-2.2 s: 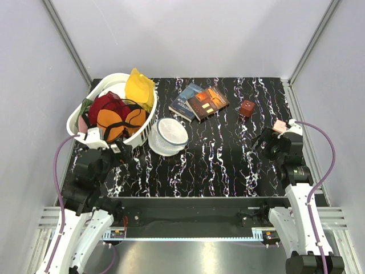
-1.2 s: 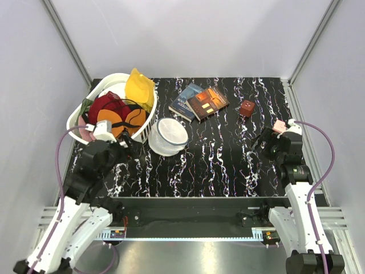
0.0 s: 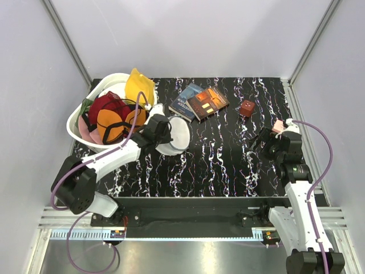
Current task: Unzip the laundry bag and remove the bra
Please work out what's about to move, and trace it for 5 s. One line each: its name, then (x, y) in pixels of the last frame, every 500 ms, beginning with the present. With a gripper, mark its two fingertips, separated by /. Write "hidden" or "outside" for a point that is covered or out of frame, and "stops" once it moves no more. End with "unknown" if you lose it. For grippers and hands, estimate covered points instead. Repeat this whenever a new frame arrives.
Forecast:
white mesh laundry bag: (171, 136) (182, 152) (193, 170) (193, 174) (192, 171) (191, 165) (192, 161) (192, 161) (191, 157) (190, 152) (188, 151)
robot's left gripper: (169, 134)/(169, 134) (180, 150)/(180, 150) (185, 166)/(185, 166) (186, 168)/(186, 168) (180, 159)/(189, 169) (166, 166)/(178, 169) (173, 167)/(182, 167) (176, 168)/(180, 167) (178, 161)/(178, 161) (177, 155)/(177, 155) (175, 153)/(175, 153)
robot's right gripper: (249, 141)/(265, 149) (233, 143)/(246, 146) (209, 154)/(220, 148) (199, 165)/(209, 158) (202, 165)/(202, 165) (203, 158)/(203, 158) (203, 156)/(203, 156) (203, 156)/(203, 156) (202, 156)/(212, 157) (203, 158)/(211, 158) (196, 171)/(202, 169)

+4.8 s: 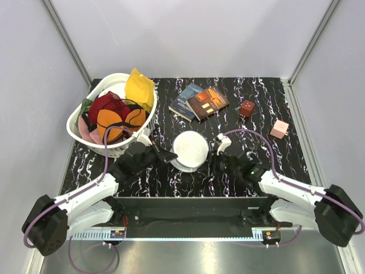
white mesh laundry bag: (189, 151) (187, 150) (186, 150) (187, 148) (184, 150) (180, 153) (179, 156) (180, 156) (180, 155) (185, 154) (194, 153)
robot's left gripper: (176, 155)/(176, 155) (175, 153)/(175, 153) (175, 154)/(175, 154) (169, 151)/(179, 146) (168, 165)/(180, 162) (168, 172)/(179, 168) (171, 166)/(173, 165) (172, 165)/(172, 165) (171, 161)/(171, 161) (171, 160)/(171, 160) (179, 149)/(185, 147)
robot's right gripper: (198, 169)/(204, 168) (196, 168)/(201, 166) (198, 165)/(199, 164) (198, 164)/(198, 164) (193, 168)/(193, 168) (182, 175)/(182, 175) (177, 177)/(177, 177) (177, 176)/(177, 176) (184, 176)/(184, 176) (190, 175)/(190, 175) (190, 175)/(190, 175)

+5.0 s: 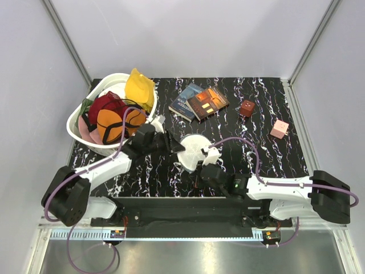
white mesh laundry bag: (194, 153) (193, 153) (193, 153) (194, 154) (195, 155) (195, 155) (193, 155) (193, 157) (193, 160) (193, 162) (196, 167)
robot's left gripper: (179, 149)/(184, 148) (170, 158)/(180, 156) (171, 169)/(178, 167) (177, 168)/(180, 166) (180, 166)/(180, 166) (179, 165)/(179, 165) (177, 164)/(177, 164) (178, 161)/(178, 161) (173, 156)/(181, 155) (169, 168)/(176, 167) (177, 166)/(177, 166)
robot's right gripper: (190, 175)/(190, 175) (186, 174)/(186, 174) (183, 174)/(183, 174) (181, 174)/(181, 174) (182, 174)/(182, 174) (185, 175)/(185, 175) (193, 176)/(193, 176) (195, 176)/(195, 176) (181, 178)/(181, 178) (175, 177)/(175, 177) (175, 177)/(175, 177)

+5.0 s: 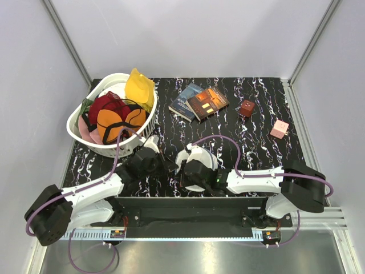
white mesh laundry bag: (196, 167) (196, 167) (192, 164) (189, 161) (190, 160) (192, 160) (193, 162) (194, 163) (194, 163) (193, 162) (191, 161)
robot's left gripper: (177, 166)/(177, 166) (177, 166)/(177, 166) (174, 163)/(174, 163) (171, 160)/(171, 160) (171, 156)/(180, 154) (168, 167)/(178, 164) (175, 168)/(178, 167) (177, 167)/(177, 167) (177, 166)/(177, 166) (176, 163)/(176, 163) (175, 163)/(175, 163)
robot's right gripper: (175, 177)/(175, 177) (178, 177)/(178, 177) (185, 178)/(185, 178) (188, 179)/(188, 179) (186, 179)/(186, 179) (179, 177)/(179, 177) (176, 177)/(176, 177) (176, 177)/(176, 177) (180, 178)/(180, 178) (187, 179)/(187, 179) (190, 179)/(190, 179)

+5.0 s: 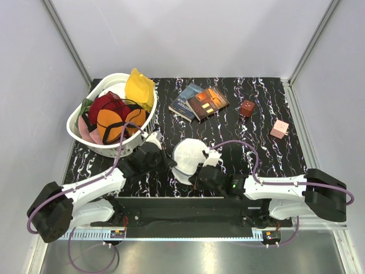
robot's left gripper: (175, 163)/(175, 163) (173, 159)/(184, 157) (172, 169)/(182, 168) (178, 170)/(179, 170) (178, 168)/(178, 168) (178, 167)/(178, 167) (177, 165)/(177, 165) (180, 162)/(181, 162) (171, 162)/(181, 162) (173, 168)/(178, 167) (177, 167)/(177, 167)
robot's right gripper: (190, 179)/(190, 179) (187, 179)/(187, 179) (178, 177)/(178, 177) (177, 178)/(177, 178) (178, 177)/(178, 177) (183, 179)/(183, 179) (189, 181)/(189, 181) (189, 180)/(189, 180) (180, 177)/(180, 177) stops

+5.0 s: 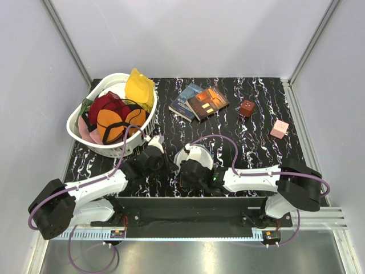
white mesh laundry bag: (193, 163) (193, 162) (191, 160) (192, 159) (192, 159) (191, 161) (189, 159) (184, 156) (178, 151) (175, 151) (182, 153)
robot's left gripper: (177, 167)/(177, 167) (176, 165)/(176, 165) (175, 162)/(175, 162) (169, 161)/(180, 159) (171, 170)/(180, 169) (176, 170)/(176, 170) (173, 167)/(173, 167) (169, 163)/(169, 163) (167, 163)/(167, 163) (168, 162)/(168, 162) (162, 166)/(172, 164)
robot's right gripper: (177, 178)/(177, 178) (179, 178)/(179, 178) (185, 180)/(185, 180) (186, 179)/(186, 179) (178, 177)/(178, 177) (176, 178)/(176, 178) (178, 179)/(178, 179) (185, 179)/(185, 179) (191, 168)/(191, 168) (191, 162)/(191, 162) (202, 159)/(203, 159)

